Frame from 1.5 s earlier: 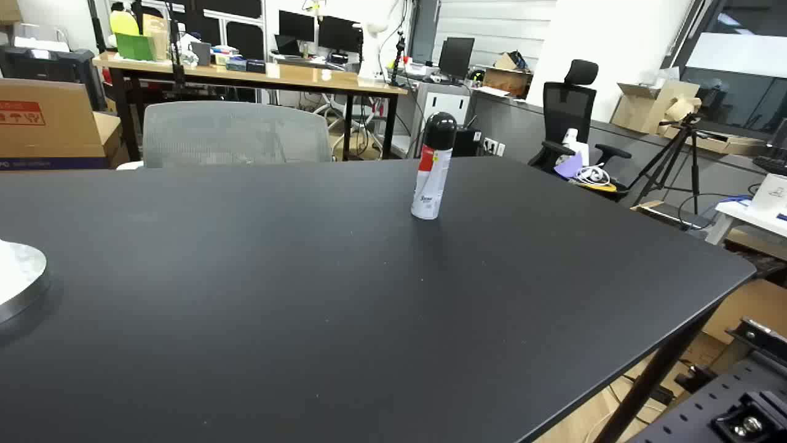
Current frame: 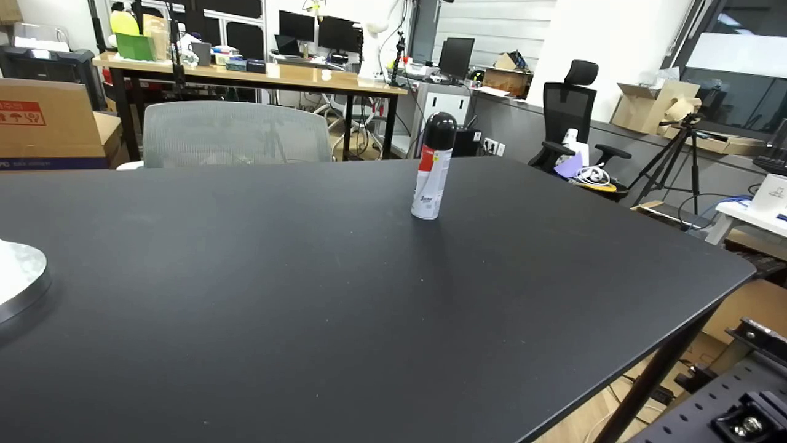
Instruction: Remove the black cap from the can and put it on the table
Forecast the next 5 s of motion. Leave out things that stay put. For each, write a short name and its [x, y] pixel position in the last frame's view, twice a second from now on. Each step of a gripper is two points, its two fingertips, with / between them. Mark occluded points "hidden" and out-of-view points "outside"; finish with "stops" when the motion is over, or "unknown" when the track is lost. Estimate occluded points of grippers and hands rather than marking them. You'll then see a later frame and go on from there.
black cap: [440, 130] [440, 130] [440, 130] [440, 130] [440, 130] [440, 130] [440, 128] [439, 127] [435, 126] [426, 127] [419, 152]
gripper: outside [492, 32]/[442, 29] [497, 42]/[449, 39] [491, 84]/[447, 85] [468, 98]/[428, 100] [461, 116]/[423, 119] [459, 121]/[425, 125] [454, 123]/[431, 126] [449, 111]/[425, 112] [439, 108]/[415, 108] [432, 143]/[409, 146]

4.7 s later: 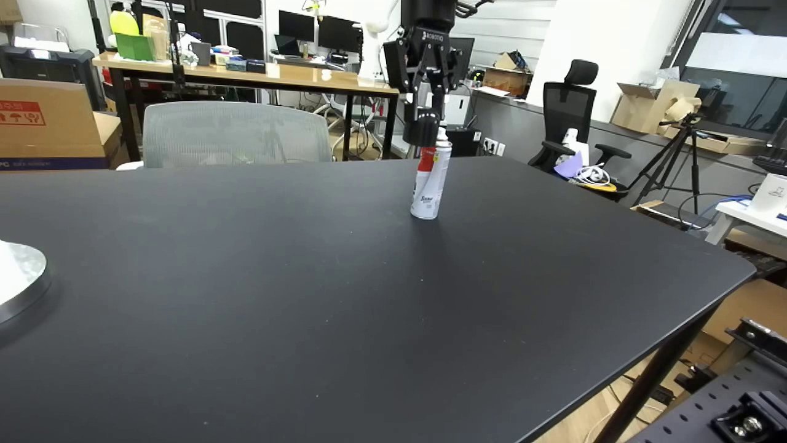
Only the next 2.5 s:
black cap: [422, 128] [417, 172] [422, 204] [430, 226] [430, 233] [430, 233]
gripper: [435, 121]/[412, 122] [431, 163]/[408, 167] [436, 196]/[413, 202] [446, 218]/[423, 224] [455, 216]/[420, 224] [454, 186]/[412, 192]

